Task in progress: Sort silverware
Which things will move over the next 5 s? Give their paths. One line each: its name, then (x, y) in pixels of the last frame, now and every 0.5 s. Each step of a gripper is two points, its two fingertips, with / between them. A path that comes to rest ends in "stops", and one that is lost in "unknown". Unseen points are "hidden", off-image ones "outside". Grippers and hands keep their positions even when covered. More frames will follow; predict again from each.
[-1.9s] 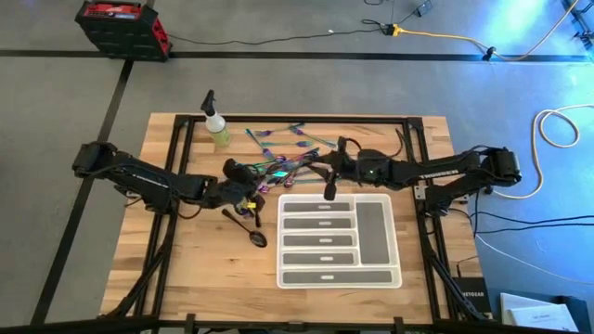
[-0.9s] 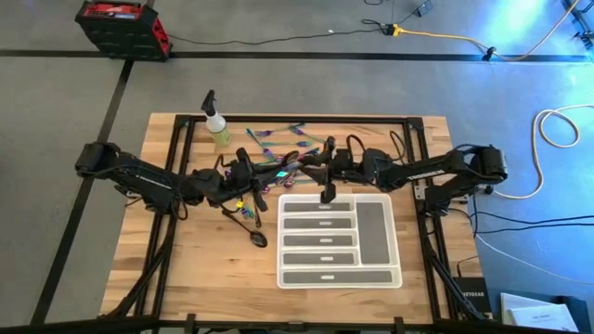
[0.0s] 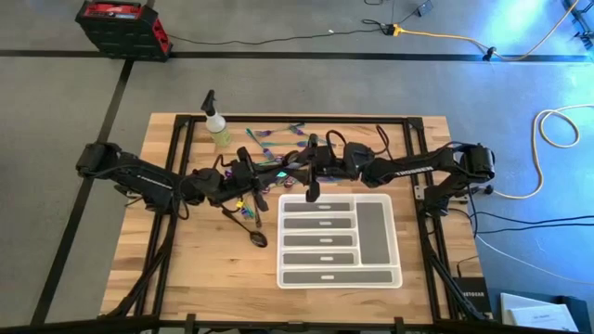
black spoon: (285, 166) (285, 166) (285, 167) (285, 168) (285, 169) (284, 170) (284, 169) (286, 169) (303, 170) (315, 174) (318, 181)
robot's left gripper: (283, 167)/(283, 167) (283, 168)/(283, 168) (283, 167)/(283, 167) (283, 167)/(283, 167) (284, 171)/(285, 172) (284, 170)/(287, 178) (282, 167)/(286, 175) (281, 165)/(285, 173) (284, 173)/(286, 181) (284, 175)/(286, 184) (284, 182)/(287, 190)
robot's right gripper: (280, 168)/(281, 159) (279, 168)/(279, 161) (279, 164)/(279, 164) (279, 164)/(279, 164) (279, 165)/(279, 165) (279, 164)/(279, 164) (279, 165)/(279, 165) (288, 160)/(288, 160) (301, 166)/(301, 166) (314, 170)/(314, 170) (318, 175)/(318, 175)

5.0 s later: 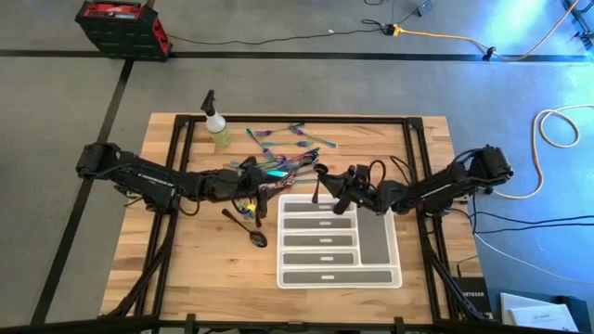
black spoon: (318, 181) (318, 184) (317, 186) (315, 182) (316, 177) (315, 176) (311, 182) (307, 186) (306, 188) stops
robot's left gripper: (284, 182)/(287, 190) (301, 203)/(301, 211) (312, 210)/(312, 217) (324, 202)/(325, 211) (320, 198)/(322, 205) (320, 192)/(320, 193) (316, 186)/(316, 186) (315, 185)/(315, 185) (310, 185)/(310, 185) (307, 182)/(307, 182) (293, 181)/(293, 181)

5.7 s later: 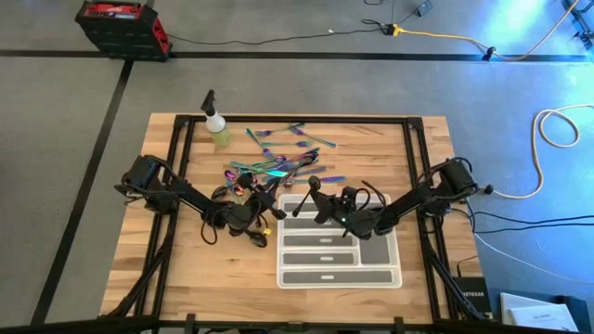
black spoon: (306, 195) (309, 191) (312, 190) (302, 180) (289, 186) stops
robot's left gripper: (280, 178)/(280, 178) (283, 180)/(283, 180) (284, 180)/(284, 180) (284, 180)/(284, 180) (283, 179)/(283, 179) (261, 173)/(261, 173) (269, 213)/(269, 214) (250, 215)/(250, 226) (244, 222)/(242, 231) (248, 223)/(247, 227) (250, 220)/(250, 220)
robot's right gripper: (310, 190)/(310, 190) (312, 187)/(312, 187) (314, 186)/(314, 186) (313, 188)/(314, 188) (302, 195)/(303, 193) (288, 181)/(288, 179) (289, 188)/(289, 185) (291, 200)/(291, 198) (292, 198)/(292, 196) stops

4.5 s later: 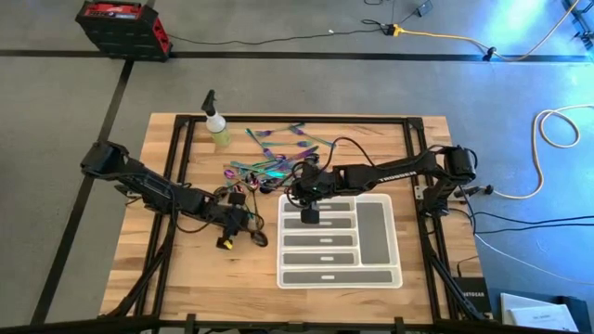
black spoon: (247, 229) (252, 220) (258, 202) (269, 189) (300, 192) (313, 198) (315, 203) stops
robot's left gripper: (248, 223)/(247, 227) (250, 220)/(250, 220) (251, 203)/(251, 203) (273, 191)/(273, 191) (311, 196)/(311, 196) (314, 203)/(314, 203) (317, 206)/(317, 206) (318, 210)/(318, 210) (315, 209)/(316, 212) (316, 205)/(317, 209) (310, 188)/(311, 192)
robot's right gripper: (292, 198)/(292, 196) (293, 196)/(293, 194) (308, 179)/(309, 177) (328, 179)/(329, 178) (349, 158)/(350, 157) stops

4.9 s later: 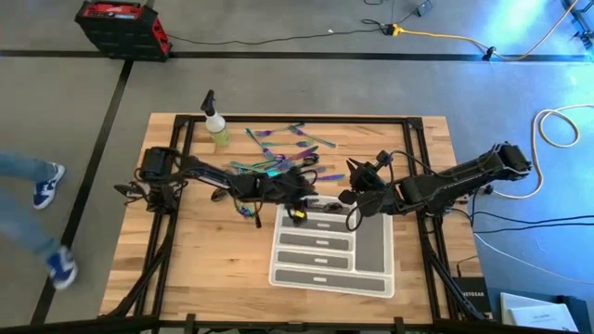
black spoon: (235, 183) hidden (235, 183) (235, 183) (234, 183) (233, 183) (231, 181) (235, 174) (260, 177) (272, 185) (278, 192)
robot's left gripper: (318, 193)/(319, 198) (256, 177)/(258, 181) (235, 174)/(238, 177) (229, 178)/(233, 183) (227, 181)/(232, 188) (225, 185)/(229, 189) (226, 188)/(226, 188) (228, 173)/(228, 173) (262, 179)/(262, 179) (275, 203)/(275, 203) (277, 205)/(277, 205)
robot's right gripper: (347, 161)/(348, 160) (346, 162)/(347, 161) (345, 163)/(346, 161) (344, 164)/(345, 163) (344, 164)/(345, 163) (344, 164)/(345, 163) (344, 164)/(345, 163) (328, 167)/(328, 166) (292, 200)/(292, 199) (287, 207)/(286, 206) (286, 212)/(282, 207)

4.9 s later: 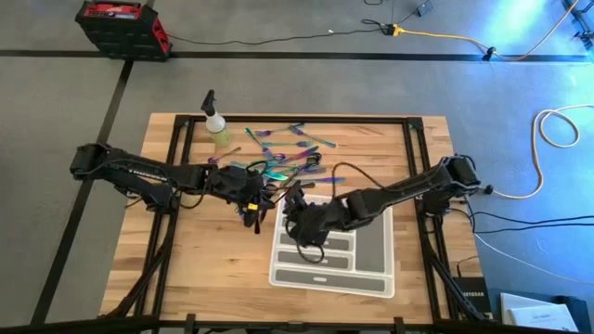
robot's left gripper: (275, 205)/(275, 205) (272, 210)/(272, 210) (271, 211)/(271, 211) (270, 210)/(270, 210) (269, 205)/(269, 205) (269, 208)/(269, 208) (269, 209)/(269, 209) (269, 209)/(269, 209) (269, 208)/(269, 210) (269, 205)/(269, 212) (271, 192)/(273, 202)
robot's right gripper: (286, 216)/(283, 212) (282, 206)/(278, 199) (281, 197)/(278, 193) (282, 200)/(281, 199) (277, 208)/(274, 204) (277, 208)/(274, 205) (274, 204)/(272, 202) (272, 203)/(272, 203) (273, 202)/(273, 202) (275, 200)/(275, 200) (282, 197)/(282, 197)

